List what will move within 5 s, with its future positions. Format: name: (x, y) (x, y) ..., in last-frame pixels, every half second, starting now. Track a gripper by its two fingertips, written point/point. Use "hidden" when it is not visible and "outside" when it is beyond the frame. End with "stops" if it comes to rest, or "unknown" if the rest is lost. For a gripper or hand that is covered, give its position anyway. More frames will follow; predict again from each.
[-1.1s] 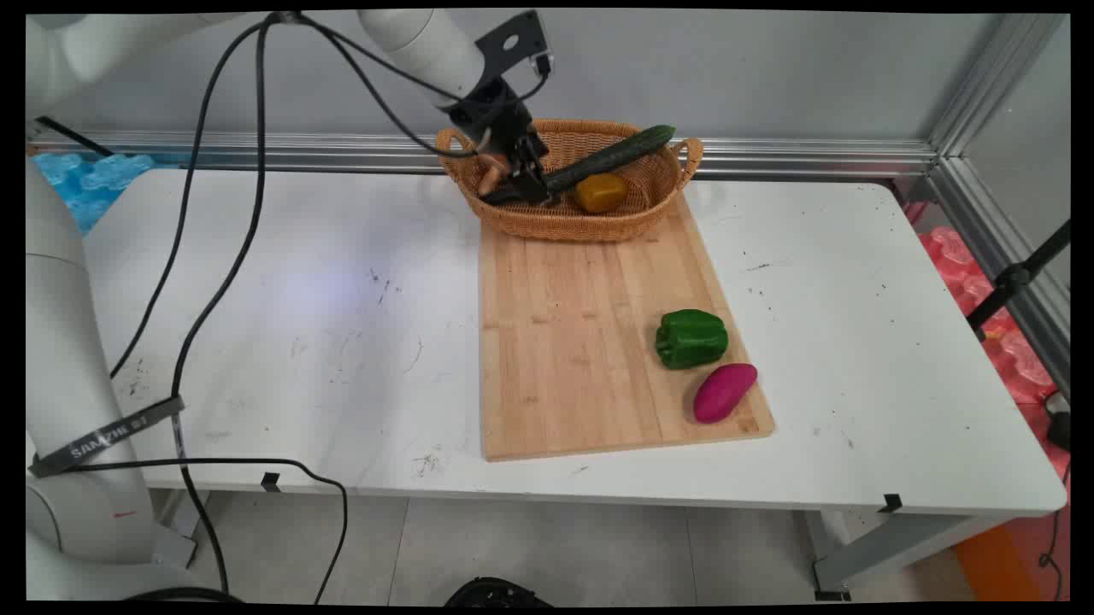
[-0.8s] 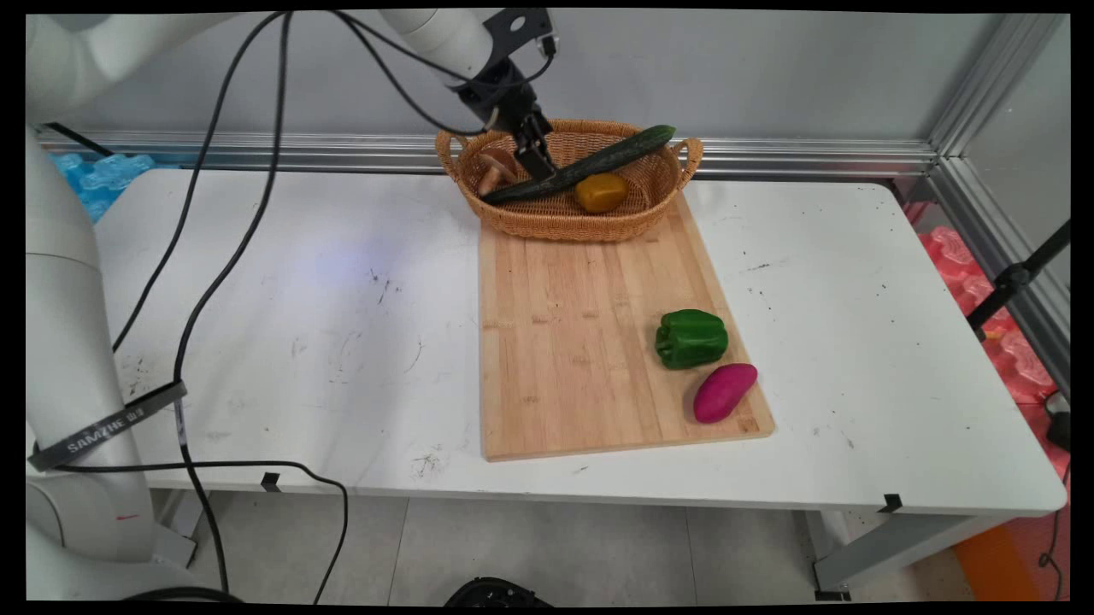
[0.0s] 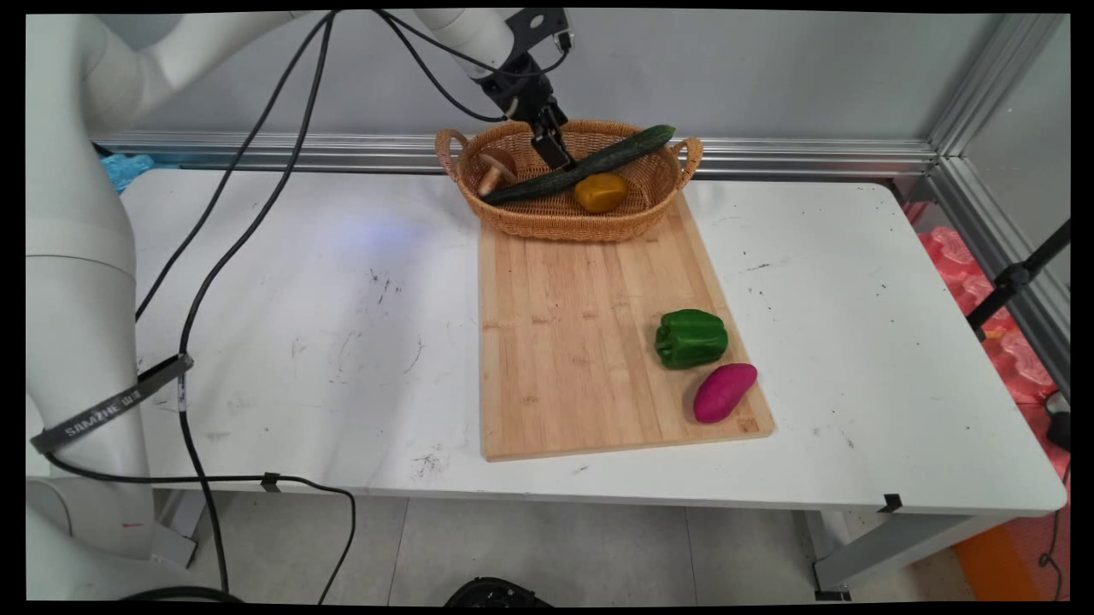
dark green cucumber: (581, 167) (581, 167) (581, 167) (581, 167) (581, 169) (583, 169) (592, 144) (611, 117) (638, 129) (658, 150) (650, 208)
black robot gripper: (559, 173)/(573, 166) (559, 184)/(568, 172) (551, 189)/(557, 174) (547, 195)/(551, 177) (545, 198)/(545, 179) (550, 194)/(546, 177) (563, 169)/(557, 153) (583, 145)/(576, 128) (605, 160)/(597, 141) (620, 184)/(612, 164) (611, 242)/(603, 221)

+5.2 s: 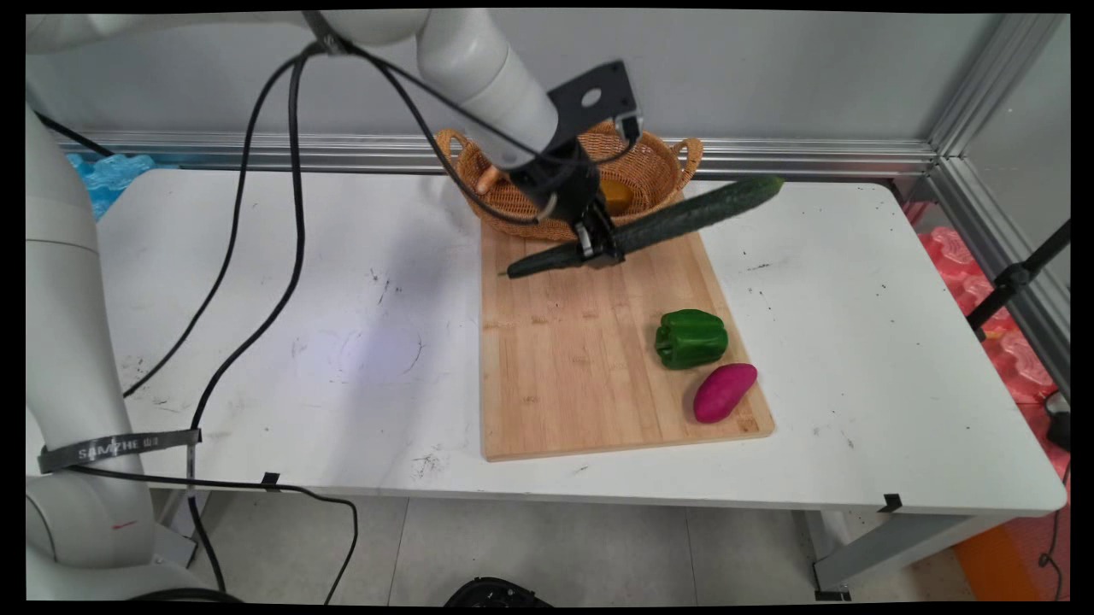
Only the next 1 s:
dark green cucumber: (646, 231) (636, 260) (626, 285)
black robot gripper: (607, 265)/(600, 244) (598, 292)/(591, 272) (587, 316)/(582, 296)

